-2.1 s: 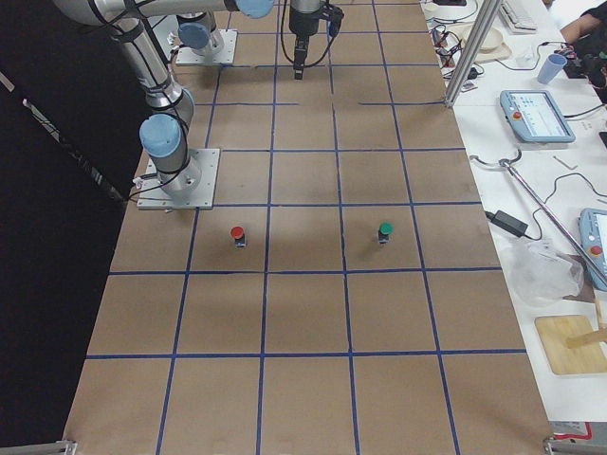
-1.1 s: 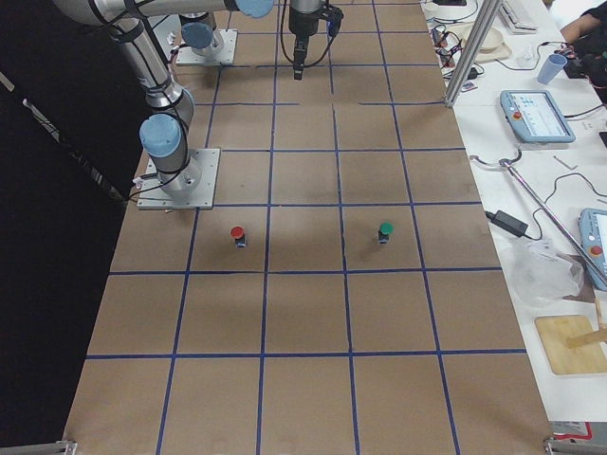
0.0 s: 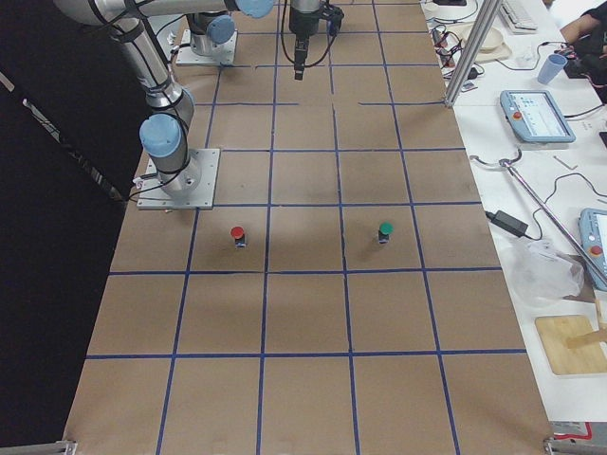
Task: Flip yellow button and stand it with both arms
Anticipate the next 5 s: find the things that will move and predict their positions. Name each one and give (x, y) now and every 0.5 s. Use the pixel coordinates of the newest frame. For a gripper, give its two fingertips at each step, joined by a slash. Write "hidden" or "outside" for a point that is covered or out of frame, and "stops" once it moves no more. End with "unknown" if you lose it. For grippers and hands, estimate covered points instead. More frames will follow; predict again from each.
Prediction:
robot's left gripper: outside outside/(305, 3) (307, 0)/(303, 8) (308, 1)/(304, 9) (306, 6)/(304, 11) (304, 5)/(303, 8) (303, 5)/(302, 8) (302, 15)/(302, 15) (305, 13)/(307, 7) (300, 4)/outside (300, 1)/outside
robot's right gripper: (302, 61)/(299, 79) (302, 61)/(298, 79) (302, 61)/(298, 79) (302, 60)/(298, 79) (302, 60)/(299, 78) (302, 61)/(299, 79) (305, 57)/(297, 76) (313, 43)/(294, 61) (315, 34)/(289, 48) (320, 23)/(292, 33) (323, 19)/(294, 22)

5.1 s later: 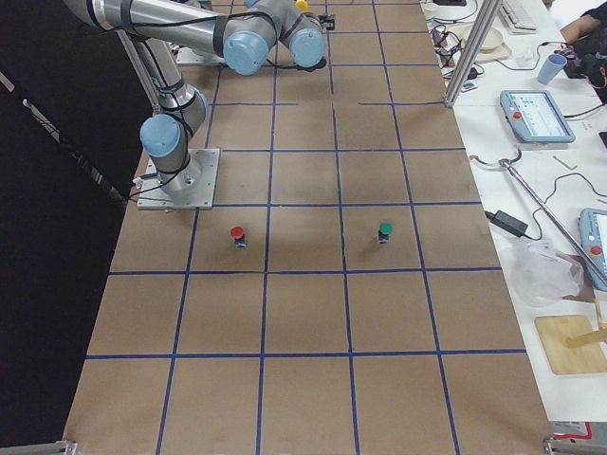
robot's left gripper: (300, 1)/outside outside outside outside outside outside outside outside outside (296, 3)/outside outside
robot's right gripper: (323, 18)/(294, 20) (322, 12)/(292, 12) (318, 5)/(288, 5) (314, 4)/(285, 3) (311, 3)/(281, 1) (308, 2)/outside (305, 1)/outside outside outside (301, 1)/outside (298, 19)/(285, 20)

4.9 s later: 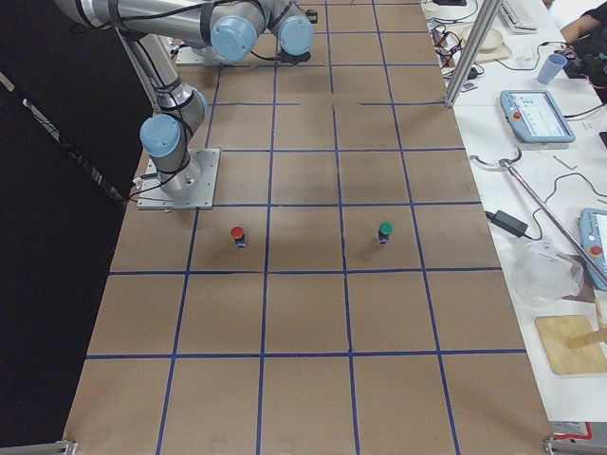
yellow push button: hidden hidden (292, 108) (297, 125) (306, 159) (316, 192) (323, 220) (325, 224) (324, 226) (323, 229) (322, 231)
robot's left gripper: outside (321, 10)/outside (330, 20)/(341, 15) (334, 2)/(340, 12) outside outside outside stops
robot's right gripper: (298, 13)/(284, 14) (297, 39)/(285, 43) (292, 80)/(284, 89) (303, 116)/(300, 126) (310, 154)/(309, 165) (313, 185)/(313, 196) (322, 214)/(324, 225) (323, 217)/(324, 228) (322, 221)/(323, 232) stops

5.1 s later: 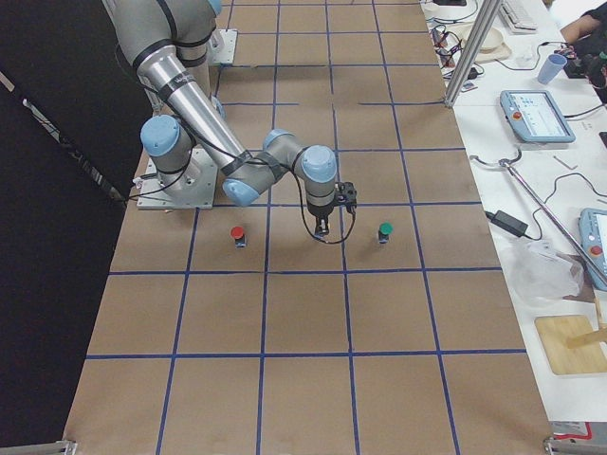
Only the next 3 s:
robot's right gripper: (320, 223)/(322, 234) (320, 220)/(322, 237) (318, 213)/(321, 235) (314, 175)/(311, 202) (309, 110)/(307, 134) (304, 74)/(302, 93) (307, 63)/(305, 83)

